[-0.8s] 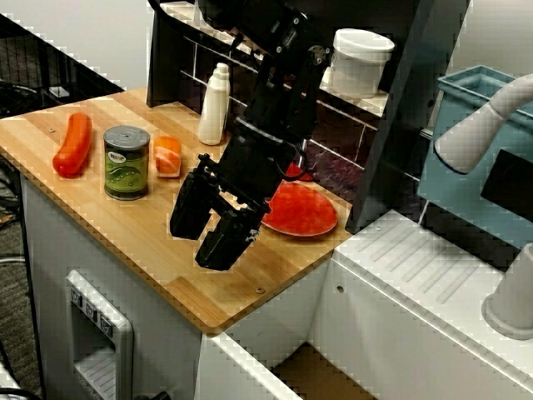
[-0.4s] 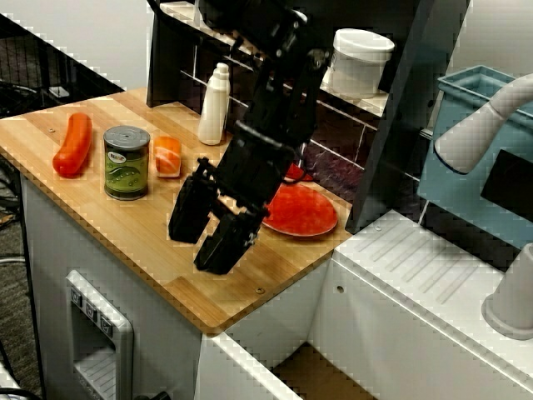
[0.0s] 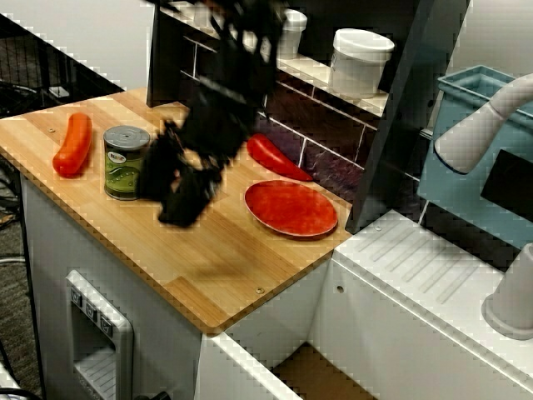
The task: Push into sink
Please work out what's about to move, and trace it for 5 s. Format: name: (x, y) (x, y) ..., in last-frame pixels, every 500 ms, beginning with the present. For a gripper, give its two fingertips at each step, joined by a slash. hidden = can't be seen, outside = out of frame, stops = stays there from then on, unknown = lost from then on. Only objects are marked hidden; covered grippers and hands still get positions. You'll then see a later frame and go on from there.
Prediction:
black robot gripper: (149, 195)/(173, 223) (107, 126)/(136, 146) (95, 103)/(125, 122) (96, 100)/(121, 119) (102, 88)/(106, 97) (122, 84)/(95, 92) (105, 93)/(73, 96) (102, 118)/(72, 123) (97, 133)/(74, 138) (88, 136)/(80, 136) (73, 136)/(66, 136)

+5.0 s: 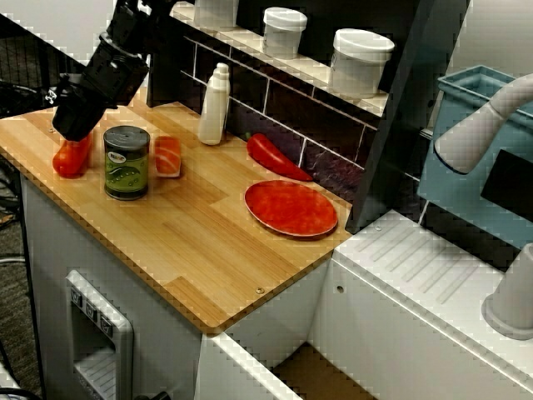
green can of peas: (127, 162) (127, 162) (162, 184) (186, 199) (210, 213) (210, 213) (210, 213) (242, 259) (296, 335) (312, 374) (305, 382)
black robot gripper: (73, 136)/(66, 136) (80, 146)/(73, 145) (110, 176)/(102, 174) (128, 187)/(120, 185) (147, 198)/(138, 196) (123, 173)/(115, 171) (123, 182)/(115, 179) (170, 234)/(162, 231) (237, 301)/(228, 298) (264, 341)/(255, 338) (262, 355)/(253, 351)

